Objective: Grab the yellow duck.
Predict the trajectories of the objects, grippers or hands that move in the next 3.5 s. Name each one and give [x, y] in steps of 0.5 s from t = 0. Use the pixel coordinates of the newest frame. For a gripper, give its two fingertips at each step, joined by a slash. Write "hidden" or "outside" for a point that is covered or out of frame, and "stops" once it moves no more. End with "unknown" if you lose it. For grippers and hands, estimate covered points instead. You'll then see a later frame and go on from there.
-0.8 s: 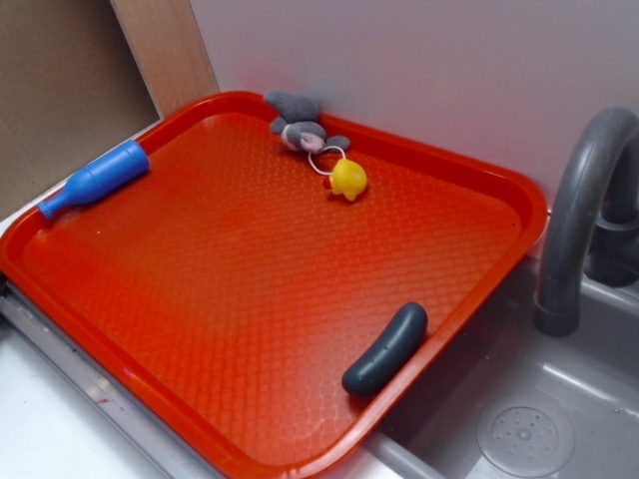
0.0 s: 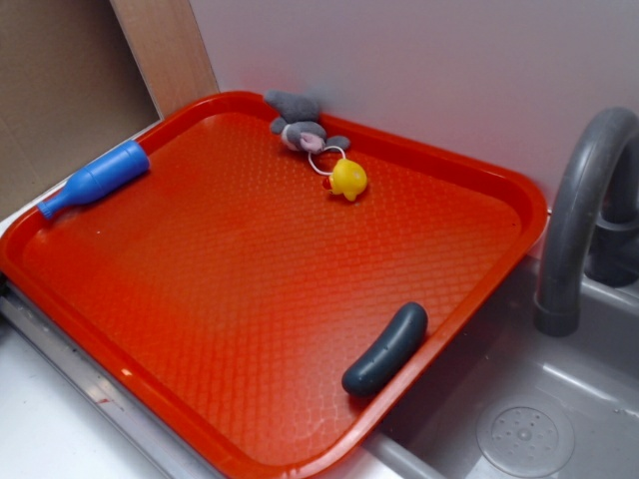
yellow rubber duck: [347, 180] [347, 180] [347, 180] [347, 180] [344, 182] [330, 186] [239, 109] [115, 20]
robot's right gripper: outside [82, 45]/[147, 40] [201, 90]/[274, 78] [289, 153]/[359, 146] [318, 181]/[378, 182] [326, 183]/[365, 187] [265, 117]/[293, 120] [126, 3]/[151, 4]

